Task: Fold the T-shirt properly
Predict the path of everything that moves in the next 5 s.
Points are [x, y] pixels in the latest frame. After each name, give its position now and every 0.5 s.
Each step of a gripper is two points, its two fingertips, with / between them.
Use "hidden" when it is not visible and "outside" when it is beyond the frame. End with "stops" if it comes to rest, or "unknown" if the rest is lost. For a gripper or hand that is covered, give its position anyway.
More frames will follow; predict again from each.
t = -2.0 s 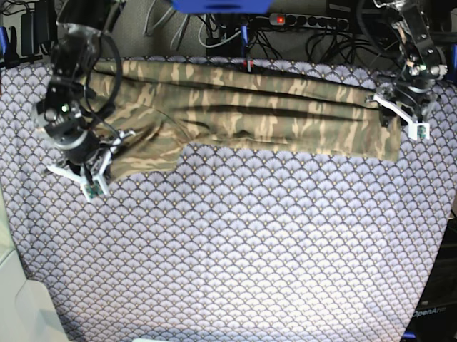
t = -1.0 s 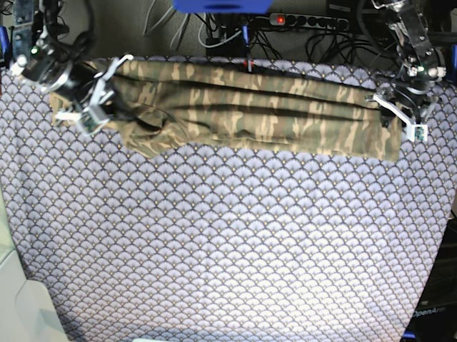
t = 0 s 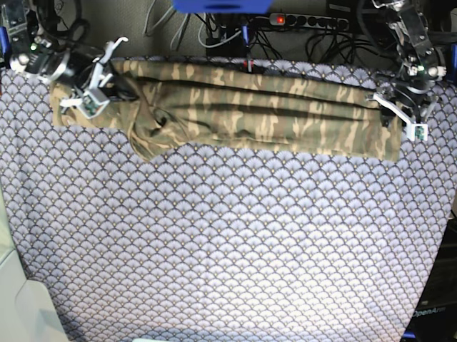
robot's left gripper: [400, 122]/[383, 122] [401, 123]/[384, 123] [406, 125]/[389, 124] [406, 125]/[389, 125] [406, 125]/[389, 125] [409, 124]/[392, 124] [412, 133]/[395, 133] [423, 146]/[401, 146] [402, 132]/[382, 133] [397, 132]/[377, 134] [394, 129]/[377, 131]
robot's right gripper: [132, 96]/[131, 97] [98, 105]/[97, 106] [93, 97]/[92, 99] [87, 96]/[86, 97] [86, 92]/[72, 100] [85, 97]/[66, 106] [85, 97]/[66, 105] [85, 95]/[66, 104] [90, 99]/[71, 108] stops

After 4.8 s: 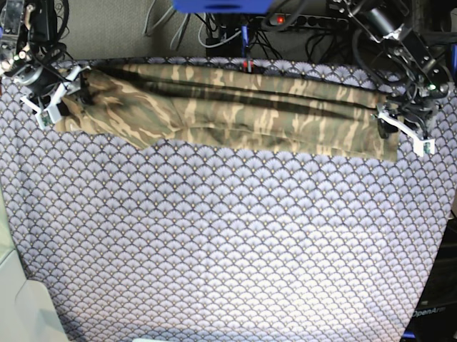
camouflage T-shirt: [224, 109] [224, 109] [217, 109] [209, 108] [195, 109] [186, 110] [184, 109] [182, 109] [180, 108] stops
robot's left gripper: [395, 129]/[376, 131] [387, 130]/[380, 131] [381, 121]/[379, 121] [347, 138]/[344, 137] [277, 141]/[275, 138] [228, 139]/[227, 136] [213, 135]/[211, 132] [206, 130]/[203, 128] [204, 128]/[201, 127] [188, 126]/[186, 125] [181, 127]/[165, 121]

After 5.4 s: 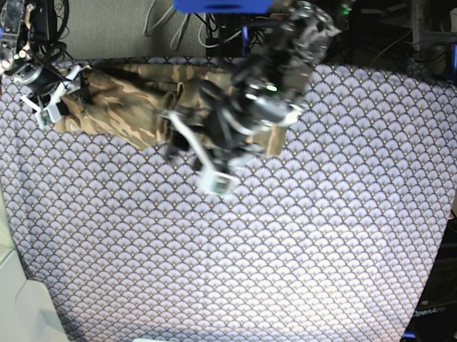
robot's left gripper: [192, 165]/[169, 156] [253, 134]/[233, 132] [254, 141]/[234, 139] [263, 169]/[243, 169] [274, 157]/[255, 157] [277, 151]/[257, 152] [276, 151]/[257, 151] [275, 147]/[256, 147] stops
robot's right gripper: [89, 100]/[70, 109] [75, 105]/[55, 113] [51, 112]/[31, 119] [56, 123]/[32, 129] [60, 115]/[40, 115] [64, 106]/[44, 106] [69, 102]/[49, 102] [69, 109]/[51, 109] [73, 104]/[54, 104] [86, 102]/[68, 103] [89, 99]/[77, 100]

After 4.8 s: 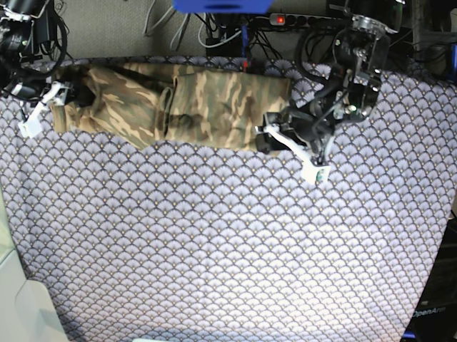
camouflage T-shirt: [176, 107] [176, 107] [175, 110] [176, 112] [180, 118] [187, 120] [196, 120] [212, 118] [224, 116] [230, 118] [231, 117]
robot's left gripper: [275, 147]/[256, 147] [275, 147]/[256, 147] [274, 153]/[255, 153] [279, 152]/[260, 151] [296, 139]/[278, 141] [285, 140]/[266, 142] [276, 141]/[257, 142] [281, 136]/[262, 136] [286, 135]/[268, 136] [295, 132]/[277, 133] [324, 143]/[306, 147]
robot's right gripper: [90, 101]/[72, 102] [86, 99]/[83, 99] [83, 114]/[81, 114] [92, 109]/[90, 110] [95, 114]/[92, 115] [110, 129]/[107, 131] [138, 125]/[136, 127] [175, 124]/[173, 126] [210, 105]/[208, 108] [223, 124]/[221, 127] [235, 115]/[234, 118]

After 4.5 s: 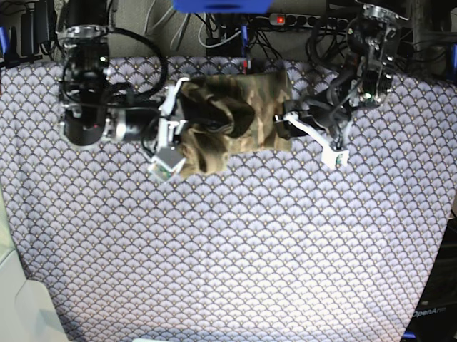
camouflage T-shirt: [230, 118] [231, 117] [231, 117] [233, 117] [234, 117] [236, 115] [239, 115] [242, 115] stops
robot's left gripper: [295, 132]/[277, 133] [324, 143]/[306, 147] [385, 135]/[370, 144] [387, 136]/[372, 145] [386, 135]/[371, 144] [386, 130]/[370, 139] [386, 127]/[370, 136] stops
robot's right gripper: [223, 124]/[221, 127] [235, 115]/[234, 118] [238, 126]/[236, 128] [243, 133]/[241, 136] [265, 128]/[262, 128] [260, 120]/[256, 119] [265, 115]/[262, 114] [283, 117]/[279, 116] [301, 122]/[276, 118] [297, 126]/[271, 124] [241, 153]/[217, 153]

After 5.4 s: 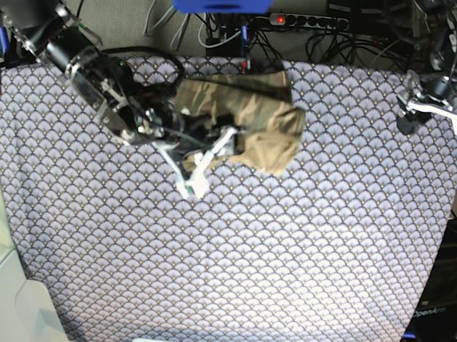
camouflage T-shirt: [239, 120] [239, 120] [239, 120] [239, 120] [242, 115] stops
robot's left gripper: [413, 124]/[400, 133] [420, 119]/[405, 127] [420, 111]/[404, 118] [418, 109]/[402, 116] [418, 115]/[402, 122] [418, 115]/[402, 121] [418, 115]/[402, 121] [418, 117]/[402, 124] [417, 112]/[401, 119] [418, 113]/[402, 120] [417, 117]/[401, 124]
robot's right gripper: [241, 149]/[217, 152] [292, 112]/[268, 124] [292, 148]/[271, 166] [254, 186]/[253, 186] [271, 149]/[270, 150] [291, 131]/[290, 132] [301, 161]/[300, 162] [296, 125]/[295, 126] [277, 135]/[276, 135] [282, 127]/[281, 128] [227, 164]/[227, 165]

